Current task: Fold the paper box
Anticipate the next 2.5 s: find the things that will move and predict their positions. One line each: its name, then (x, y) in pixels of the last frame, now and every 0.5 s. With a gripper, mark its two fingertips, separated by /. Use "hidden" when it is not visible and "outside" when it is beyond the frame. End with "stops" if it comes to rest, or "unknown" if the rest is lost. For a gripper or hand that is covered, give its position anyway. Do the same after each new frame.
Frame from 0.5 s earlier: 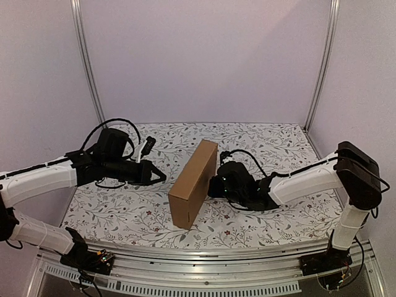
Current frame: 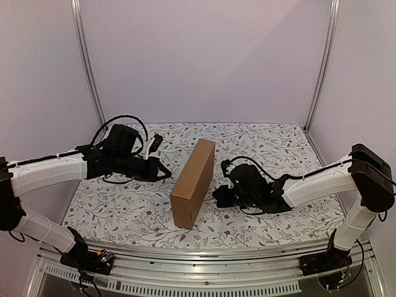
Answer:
brown cardboard box: (192, 184) (197, 184) (199, 189) (200, 193) (199, 196) (199, 198)
robot's left gripper: (170, 175)/(171, 175) (186, 176)/(186, 176) (193, 182)/(194, 182) (188, 178)/(190, 178) (159, 160)/(170, 161) (118, 136)/(141, 139)
robot's right gripper: (214, 194)/(214, 194) (202, 206)/(202, 206) (202, 202)/(202, 202) (231, 205)/(231, 205) (248, 175)/(273, 174) (280, 143)/(309, 142)

